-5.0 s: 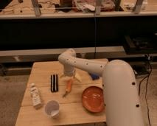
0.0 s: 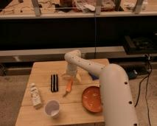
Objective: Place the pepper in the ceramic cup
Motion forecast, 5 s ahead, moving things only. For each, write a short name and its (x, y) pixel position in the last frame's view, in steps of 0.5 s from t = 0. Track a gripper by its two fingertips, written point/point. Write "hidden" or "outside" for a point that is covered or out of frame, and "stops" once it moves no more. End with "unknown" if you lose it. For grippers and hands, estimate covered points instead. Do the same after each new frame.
robot's right gripper: (77, 83)/(62, 78) (77, 84)/(61, 79) (78, 85)/(62, 80) (75, 87)/(62, 84) (73, 88)/(62, 86) (73, 88)/(63, 86) (69, 87)/(67, 87) (68, 87)/(67, 87) (70, 86)/(68, 86) (69, 85)/(68, 85) (69, 84)/(68, 84)

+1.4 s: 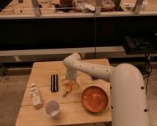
orange pepper with green stem: (69, 87) (69, 86) (69, 86) (70, 86) (70, 86) (70, 85) (70, 85) (70, 85) (69, 86) (67, 87) (65, 89)
robot's right gripper: (76, 87)/(62, 83) (73, 88)/(62, 86) (73, 89)/(63, 86) (70, 88)/(66, 87) (68, 87)/(68, 87) (70, 87)/(68, 86) (69, 85)/(68, 85) (69, 84)/(68, 84) (68, 84)/(67, 84) (65, 84)/(64, 83) (62, 85)/(61, 85)

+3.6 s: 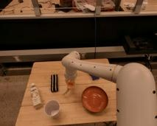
orange pepper with green stem: (70, 85) (69, 86) (67, 88) (65, 89) (63, 91) (61, 92) (60, 94) (58, 95) (56, 97) (54, 98) (53, 100)
robot's right gripper: (69, 84)/(68, 84) (67, 84)/(66, 84) (65, 84)/(64, 84) (62, 85)/(61, 85) (60, 87)/(59, 87) (58, 90)/(57, 90) (56, 92)/(55, 92) (55, 94)/(54, 94) (54, 96)/(53, 96) (52, 98)/(51, 98) (51, 98)/(50, 98)

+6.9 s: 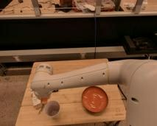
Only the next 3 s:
orange pepper with green stem: (44, 100) (44, 101) (48, 100) (51, 101) (52, 103) (53, 106) (55, 108)
robot's right gripper: (42, 98)/(41, 99) (42, 99)/(41, 99) (45, 98)/(44, 98) (48, 100)/(46, 101) (50, 102)/(49, 103) (49, 106)/(48, 106) (55, 107)/(48, 111)

